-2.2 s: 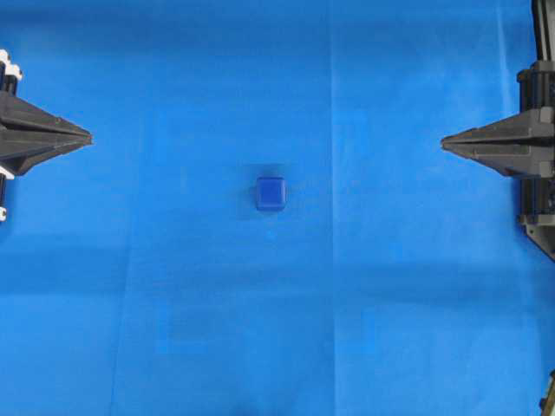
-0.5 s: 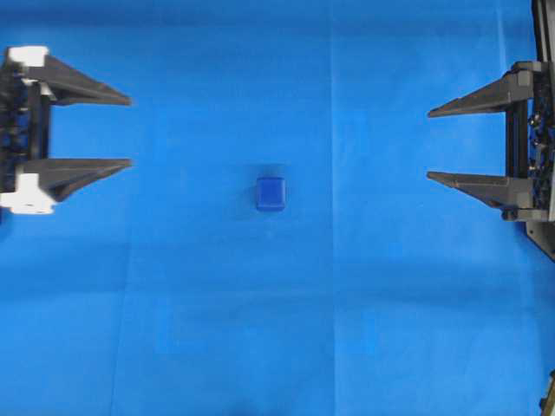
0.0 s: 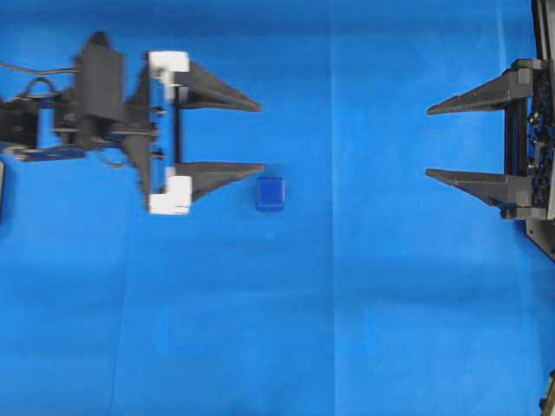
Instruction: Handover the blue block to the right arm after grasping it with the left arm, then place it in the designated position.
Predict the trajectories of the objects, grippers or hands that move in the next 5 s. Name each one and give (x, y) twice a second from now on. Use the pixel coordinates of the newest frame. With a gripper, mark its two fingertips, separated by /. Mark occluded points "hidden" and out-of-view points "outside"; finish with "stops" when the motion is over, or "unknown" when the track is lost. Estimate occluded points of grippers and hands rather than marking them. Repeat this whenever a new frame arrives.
robot's left gripper: (259, 99)/(260, 175) (312, 104)/(316, 177) (304, 121)/(307, 190) (290, 135)/(292, 202) (289, 136)/(291, 204) (289, 138)/(291, 205) (289, 144)/(292, 209) (286, 169)/(288, 225) (281, 176)/(284, 229) (279, 190)/(279, 220) (279, 190)/(280, 220)
robot's right gripper: (434, 181)/(431, 105) (434, 181)/(430, 105) (432, 182)/(428, 106) (429, 182)/(426, 108) (429, 183)/(426, 108) (429, 183)/(426, 108) (429, 183)/(426, 108) (420, 186)/(417, 113) stops

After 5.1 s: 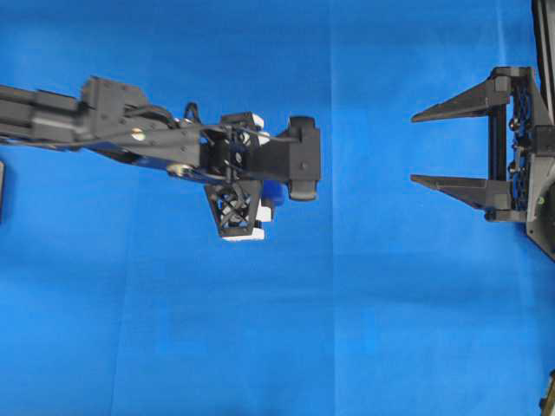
blue block: (269, 191) (265, 173) (261, 162) (261, 162) (263, 158) (261, 152) (242, 140) (232, 137) stops
robot's left gripper: (282, 186)/(283, 218) (280, 165)/(280, 202) (278, 153)/(278, 192) (278, 154)/(277, 193) (278, 153)/(278, 193) (281, 144)/(280, 185) (262, 125)/(261, 169) (252, 122)/(251, 167) stops
robot's right gripper: (417, 187)/(415, 114) (417, 187)/(414, 114) (416, 188)/(413, 115) (415, 187)/(413, 115) (415, 188)/(412, 116) (415, 188)/(412, 115) (417, 185)/(414, 111) (415, 186)/(412, 112) (408, 190)/(411, 116) (402, 176)/(415, 136) (401, 173)/(418, 139)

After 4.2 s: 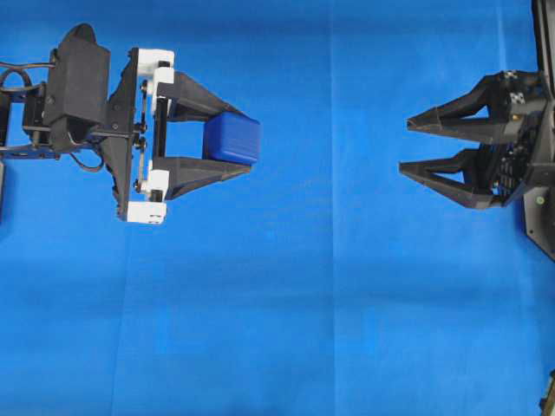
blue block: (232, 138) (232, 138) (232, 138) (232, 139) (232, 139) (232, 139) (232, 139) (232, 141) (232, 143) (232, 144) (240, 146)
robot's left gripper: (252, 123)/(251, 167) (252, 122)/(251, 167) (252, 122)/(251, 167) (252, 122)/(251, 167) (252, 123)/(251, 167) (252, 123)/(251, 168) (252, 123)/(251, 168) (252, 123)/(251, 168) (252, 123)/(251, 168) (252, 123)/(251, 169) (253, 103)/(251, 185)
robot's right gripper: (406, 186)/(414, 122) (401, 174)/(416, 140) (401, 174)/(419, 139) (401, 174)/(418, 139) (397, 173)/(414, 139) (330, 169)/(332, 134) (247, 167)/(235, 132) (223, 164)/(210, 130) (220, 154)/(207, 134) stops

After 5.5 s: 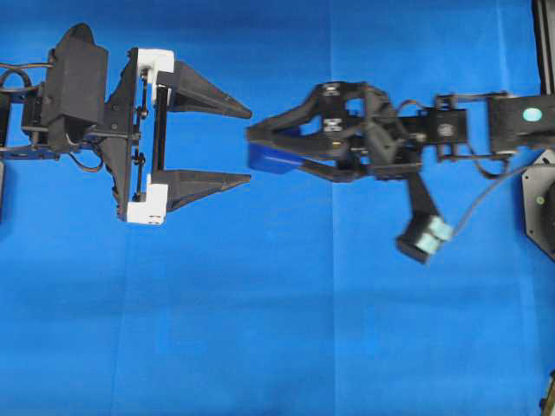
blue block: (275, 148) (318, 148) (324, 139) (338, 133) (342, 134) (342, 135) (342, 137) (343, 137) (348, 152) (352, 164) (356, 170)
robot's right gripper: (262, 159)/(251, 138) (307, 158)/(300, 136) (310, 156)/(306, 114) (324, 161)/(323, 114) (327, 163)/(326, 117) (328, 163)/(326, 118) (328, 165)/(327, 119) (328, 165)/(327, 120) (331, 173)/(329, 129) (345, 200)/(341, 159) (346, 200)/(342, 160)

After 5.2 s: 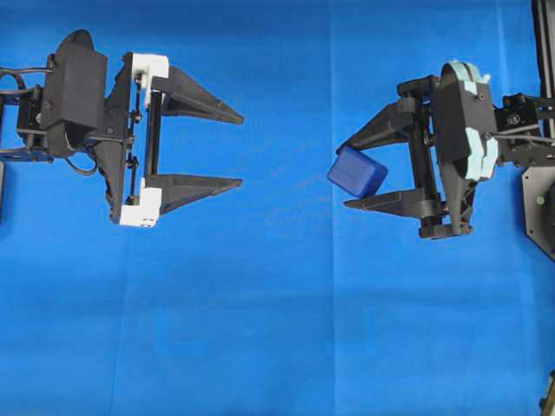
blue block: (357, 172) (339, 171) (308, 176) (286, 187) (268, 195) (265, 197) (274, 201) (283, 205) (285, 205) stops
robot's right gripper: (346, 201)/(342, 160) (333, 199)/(332, 161) (292, 197)/(297, 165) (270, 212)/(277, 182) (254, 219)/(261, 190) (253, 220)/(260, 192) (252, 222)/(260, 190) (251, 230)/(262, 193) (264, 226)/(273, 186) (319, 216)/(319, 167) (378, 201)/(372, 145)

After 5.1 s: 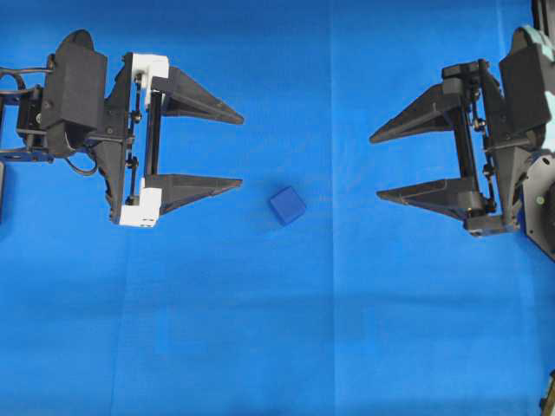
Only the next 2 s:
robot's right gripper: (380, 198)/(374, 142) (377, 191)/(372, 135) (378, 181)/(375, 125) stops

